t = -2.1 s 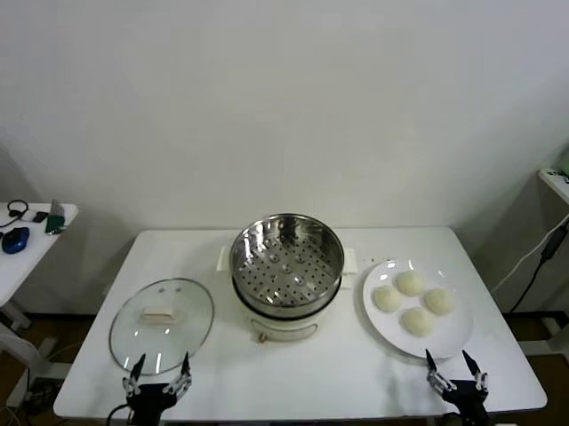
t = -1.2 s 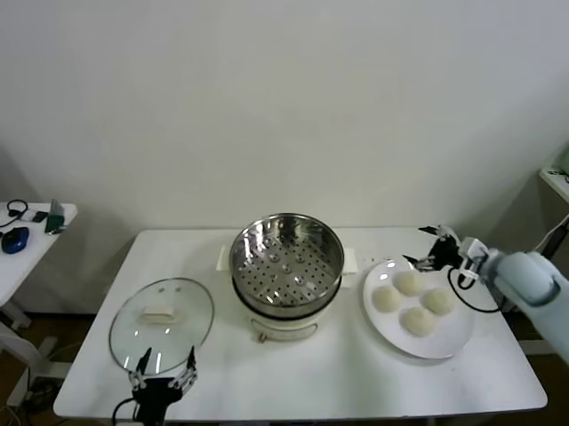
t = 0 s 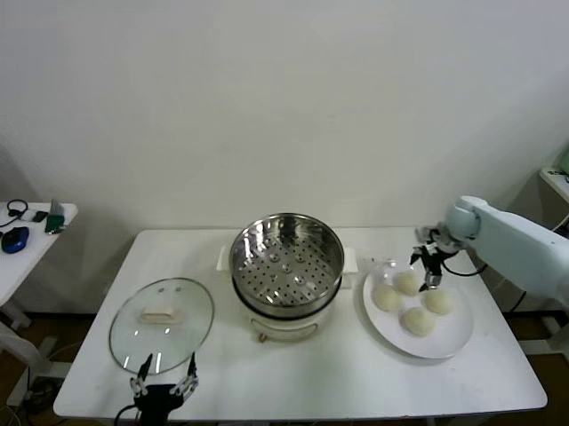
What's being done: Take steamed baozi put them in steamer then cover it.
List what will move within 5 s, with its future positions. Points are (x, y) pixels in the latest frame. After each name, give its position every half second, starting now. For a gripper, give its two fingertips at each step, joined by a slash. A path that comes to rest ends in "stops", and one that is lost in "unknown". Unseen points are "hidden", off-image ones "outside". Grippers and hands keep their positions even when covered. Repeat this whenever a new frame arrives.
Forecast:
white steamed baozi: (410, 283) (389, 257) (367, 231) (346, 205) (301, 231) (289, 243) (284, 246) stops
robot's right gripper: (412, 265)/(420, 292) (412, 271)/(417, 291) (395, 234)/(403, 253) (320, 203)/(341, 217) (288, 234)/(311, 239) (279, 242)/(301, 245) (292, 217)/(324, 228) (381, 225)/(399, 254) (394, 269)/(404, 300) (389, 281)/(396, 310) (387, 283)/(391, 306)

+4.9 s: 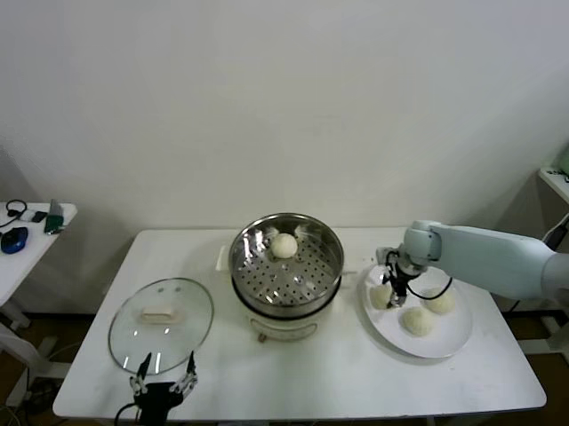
white steamed baozi: (383, 296) (388, 272) (326, 216) (300, 234) (274, 253) (258, 264) stops
white steamed baozi: (418, 321) (418, 321) (418, 321) (418, 321) (418, 321) (418, 321) (418, 321) (418, 321) (418, 321) (410, 306) (385, 250)
robot's right gripper: (387, 283)/(391, 306) (387, 245)/(392, 268) (310, 207)/(315, 232) (266, 240)/(271, 264) (260, 246)/(266, 274) (288, 233)/(296, 263) (393, 256)/(404, 288) (418, 294)/(429, 326) (419, 305)/(428, 335) (416, 299)/(424, 326) (383, 232)/(398, 257)

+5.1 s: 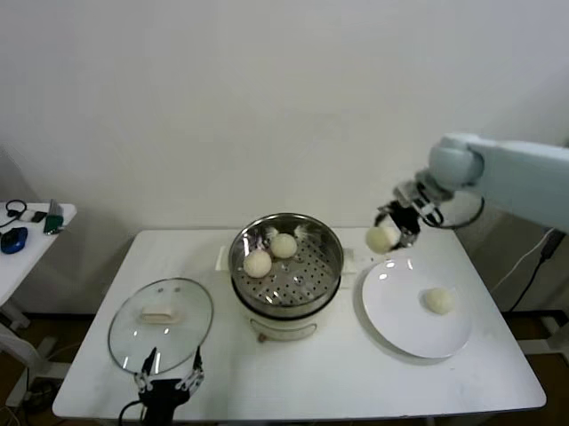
white steamed baozi: (380, 239) (307, 248) (286, 283) (282, 288) stops
white steamed baozi: (439, 301) (439, 301) (439, 301) (439, 301) (439, 301) (439, 301) (439, 301) (435, 298) (421, 270) (365, 231) (321, 237)
robot's right gripper: (365, 219)/(384, 243) (292, 247)/(322, 259) (275, 280)/(303, 288) (276, 266)/(309, 276) (385, 218)/(412, 243) (443, 270)/(459, 301) (445, 284)/(457, 314) (436, 285)/(445, 310) (427, 266)/(434, 286) (360, 206)/(367, 228) (306, 233)/(314, 254)

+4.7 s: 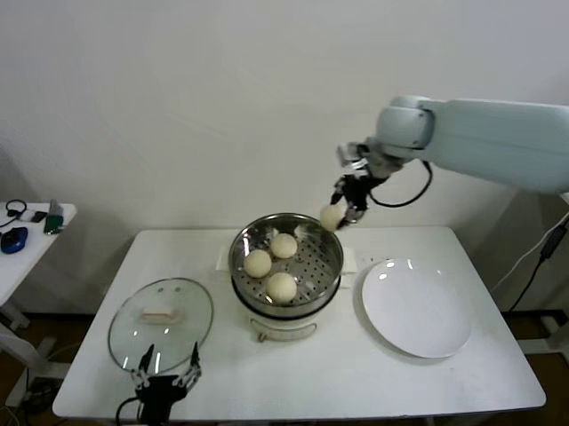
white steamed baozi: (333, 217) (313, 249) (307, 265) stops
robot's left gripper: (152, 343)/(194, 341) (148, 343)/(191, 341) (148, 343)/(190, 340) (148, 339)/(190, 338) (154, 331)/(196, 333) (152, 316)/(194, 320) (122, 293)/(162, 306) (142, 301)/(162, 319) (150, 302)/(160, 320) (151, 292)/(158, 309) (154, 300)/(156, 306)
robot's right gripper: (330, 210)/(338, 232) (305, 244)/(313, 265) (307, 254)/(317, 276) (313, 223)/(322, 253) (352, 171)/(338, 199) (393, 185)/(367, 204) (435, 277)/(405, 284) (442, 322)/(410, 325) (447, 337)/(414, 338) (449, 342)/(415, 342) (448, 342)/(414, 342)

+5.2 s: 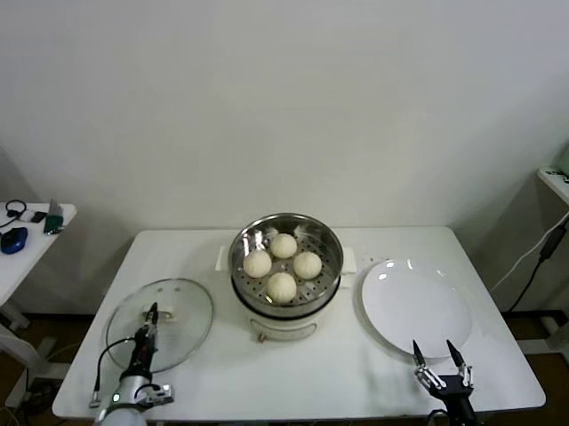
glass lid with white handle: (159, 326) (148, 296) (175, 259) (246, 253) (285, 253) (285, 257) stops
robot's left gripper: (156, 302)/(157, 304) (140, 274)/(141, 276) (159, 232)/(161, 234) (239, 224)/(240, 226) (279, 223)/(279, 225) (282, 227)/(283, 229) (284, 231)/(284, 233) (282, 233)/(283, 240) (261, 226)/(273, 248) (192, 246)/(229, 261) (159, 293)/(199, 296)
robot's right gripper: (448, 340)/(414, 340) (457, 333)/(421, 332) (454, 317)/(417, 318) (451, 315)/(414, 318) (453, 320)/(416, 323) (452, 319)/(416, 322) (452, 318)/(415, 321) (451, 316)/(414, 319) (450, 315)/(413, 316) (444, 312)/(408, 314) (440, 315)/(404, 317)

